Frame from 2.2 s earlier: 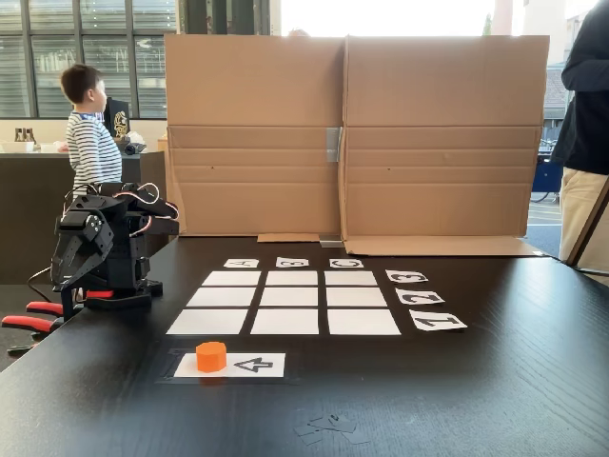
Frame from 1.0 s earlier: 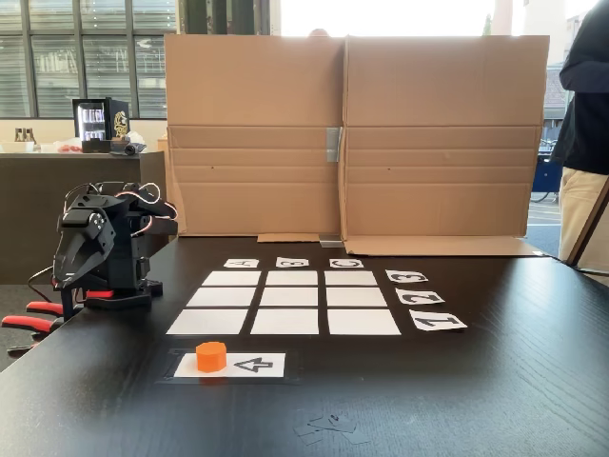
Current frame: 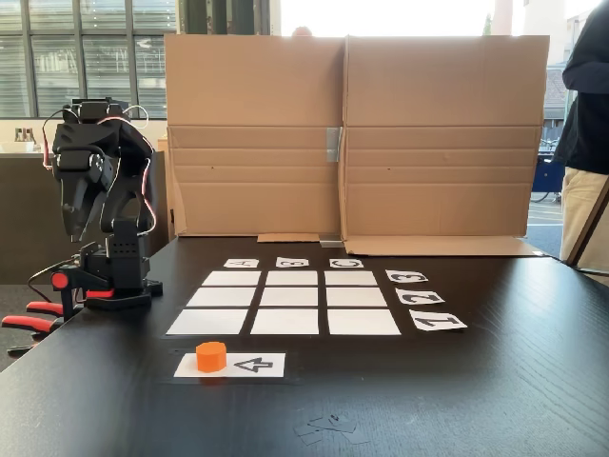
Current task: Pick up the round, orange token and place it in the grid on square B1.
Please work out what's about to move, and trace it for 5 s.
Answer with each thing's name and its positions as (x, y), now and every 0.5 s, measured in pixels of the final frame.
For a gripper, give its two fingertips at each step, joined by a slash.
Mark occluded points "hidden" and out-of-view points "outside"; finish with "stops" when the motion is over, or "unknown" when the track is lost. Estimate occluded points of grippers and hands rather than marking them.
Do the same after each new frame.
black robot gripper: (73, 241)/(77, 240) (96, 249)/(100, 249) (119, 257)/(122, 257) (141, 283)/(159, 266) (165, 314)/(208, 281) (189, 328)/(249, 298) (196, 337)/(260, 309) (189, 347)/(251, 325) (186, 352)/(240, 338) (188, 354)/(227, 349) (189, 355)/(214, 360)

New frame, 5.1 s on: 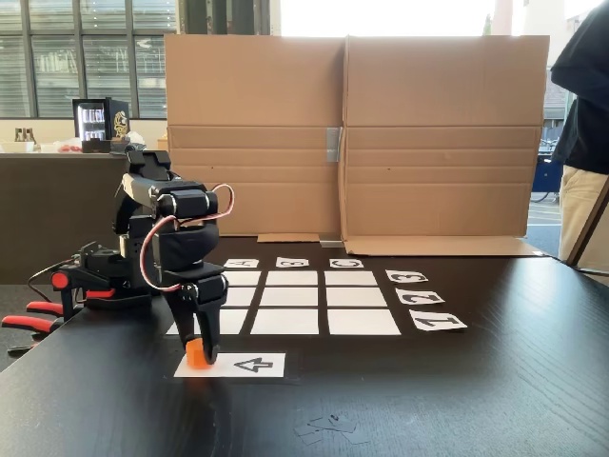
round orange token: (201, 354) (193, 284) (223, 244) (264, 242) (277, 270) (282, 294) (283, 305) (286, 314) stops
black robot gripper: (189, 355)/(211, 363) (181, 286)/(203, 289) (210, 251)/(237, 244) (252, 251)/(278, 240) (265, 278)/(292, 271) (269, 302)/(296, 297) (270, 312)/(298, 309) (269, 314)/(331, 290) (251, 291)/(318, 215) (130, 209)/(164, 121) (19, 158)/(21, 89)

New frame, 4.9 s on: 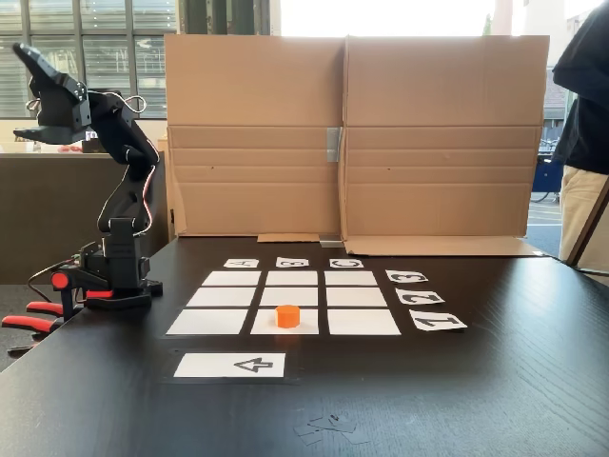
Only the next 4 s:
black robot gripper: (13, 132)/(15, 45) (43, 260)/(45, 264) (45, 270)/(47, 274) (46, 280)/(48, 283) (48, 287)/(50, 289) stops

